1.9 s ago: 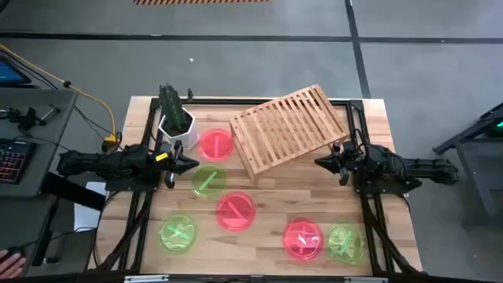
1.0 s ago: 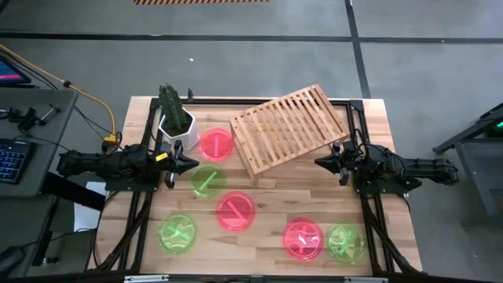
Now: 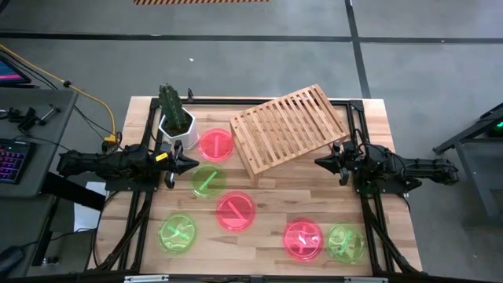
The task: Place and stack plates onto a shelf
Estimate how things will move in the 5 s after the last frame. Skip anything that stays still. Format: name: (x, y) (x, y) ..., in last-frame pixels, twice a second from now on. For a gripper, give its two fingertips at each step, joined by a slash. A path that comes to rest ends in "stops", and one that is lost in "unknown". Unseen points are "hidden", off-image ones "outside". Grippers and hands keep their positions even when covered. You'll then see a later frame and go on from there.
translucent pink plate: (303, 239) (303, 239) (303, 239) (303, 239) (303, 239) (303, 239) (303, 239) (303, 239) (301, 241) (297, 242) (295, 230)
robot's right gripper: (315, 162)/(315, 162) (315, 162)/(315, 162) (315, 162)/(315, 162) (335, 135)/(335, 135) (310, 191)/(310, 191) (313, 222)/(313, 221) (308, 217)/(312, 214) (308, 223)/(311, 218) (302, 225)/(305, 220) (303, 223)/(303, 223) (301, 223)/(301, 223)

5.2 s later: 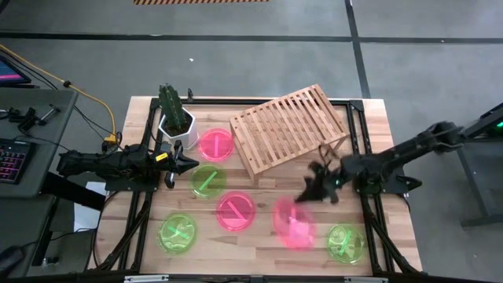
translucent pink plate: (294, 222) (285, 129) (314, 110) stops
robot's right gripper: (296, 200)/(296, 200) (304, 114)/(304, 114) (334, 102)/(334, 102) (335, 105)/(335, 105) (338, 104)/(338, 104) (323, 109)/(324, 108) (324, 168)/(325, 166) (330, 214)/(332, 211) (336, 223)/(337, 218) (337, 233)/(337, 227) (337, 232)/(337, 230)

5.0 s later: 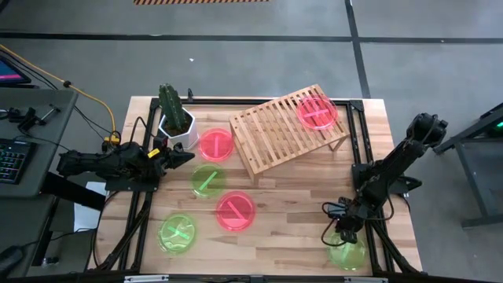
translucent green plate: (347, 250) (332, 254) (309, 233) (269, 154) (269, 136) stops
robot's left gripper: (195, 156)/(195, 156) (195, 155)/(195, 155) (195, 155)/(195, 155) (195, 155)/(195, 155) (188, 150)/(188, 150) (188, 149)/(188, 149) (188, 149)/(188, 149) (188, 143)/(188, 143) (198, 148)/(200, 151) (185, 180)/(191, 182) (187, 177)/(195, 178)
robot's right gripper: (337, 232)/(337, 230) (332, 234)/(332, 234) (315, 223)/(315, 223) (288, 139)/(288, 139) (287, 128)/(287, 128) (288, 127)/(288, 127) (287, 123)/(292, 124) (301, 114)/(303, 113) (310, 119)/(310, 116) (308, 129)/(309, 125) (308, 129)/(309, 125)

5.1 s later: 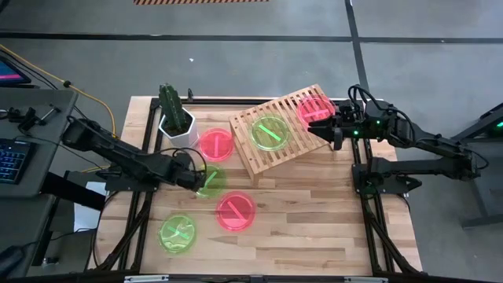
translucent green plate: (209, 182) (210, 181) (211, 181) (209, 183) (214, 181) (238, 152) (265, 123) (273, 130) stops
robot's left gripper: (187, 176)/(194, 178) (189, 177)/(197, 178) (191, 178)/(196, 179) (191, 175)/(191, 175) (193, 174)/(193, 174) (221, 138)/(221, 138) (249, 113)/(249, 113) (255, 118)/(255, 118) (251, 119)/(253, 120) (243, 114)/(247, 118) (223, 164)/(225, 170)

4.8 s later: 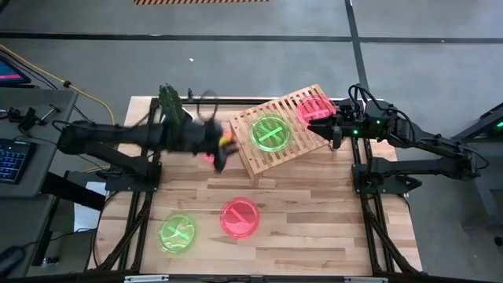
translucent pink plate: (216, 145) (216, 145) (216, 145) (216, 145) (217, 144) (216, 148) (216, 156) (255, 124) (287, 115) (318, 106) (318, 108)
robot's left gripper: (236, 143)/(239, 148) (218, 167)/(220, 173) (219, 159)/(222, 165) (219, 157)/(222, 163) (219, 156)/(220, 160) (219, 163)/(219, 163) (213, 163)/(213, 163) (266, 121)/(266, 121) (307, 122)/(307, 122) (315, 123)/(315, 123) (314, 120)/(314, 125)
robot's right gripper: (308, 127)/(309, 123) (308, 125)/(309, 122) (308, 123)/(310, 120) (308, 123)/(310, 120) (308, 123)/(310, 120) (308, 124)/(310, 121) (309, 118)/(309, 115) (334, 94)/(329, 90) (339, 91)/(333, 86) stops

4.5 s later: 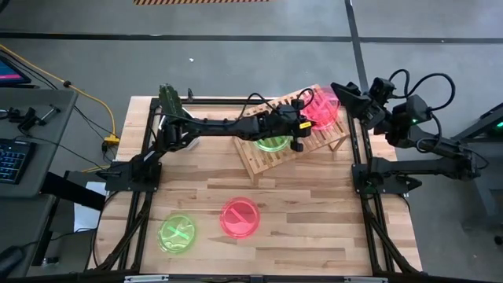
translucent pink plate: (240, 217) (240, 217) (240, 217) (240, 217) (240, 217) (240, 217) (237, 218) (236, 219) (236, 219) (236, 222) (248, 233)
robot's left gripper: (315, 123)/(315, 123) (314, 120)/(314, 125) (305, 116)/(306, 125) (252, 133)/(251, 142) (210, 128)/(209, 136) (209, 129)/(209, 137) (210, 133)/(209, 141) stops
robot's right gripper: (337, 90)/(332, 85) (335, 91)/(330, 86) (337, 87)/(333, 83) (309, 113)/(306, 109) (290, 186)/(293, 182) (260, 207)/(265, 206) (251, 212)/(257, 209) (250, 208)/(256, 206) (249, 213)/(255, 209) (251, 214)/(252, 213) (264, 206)/(264, 206)

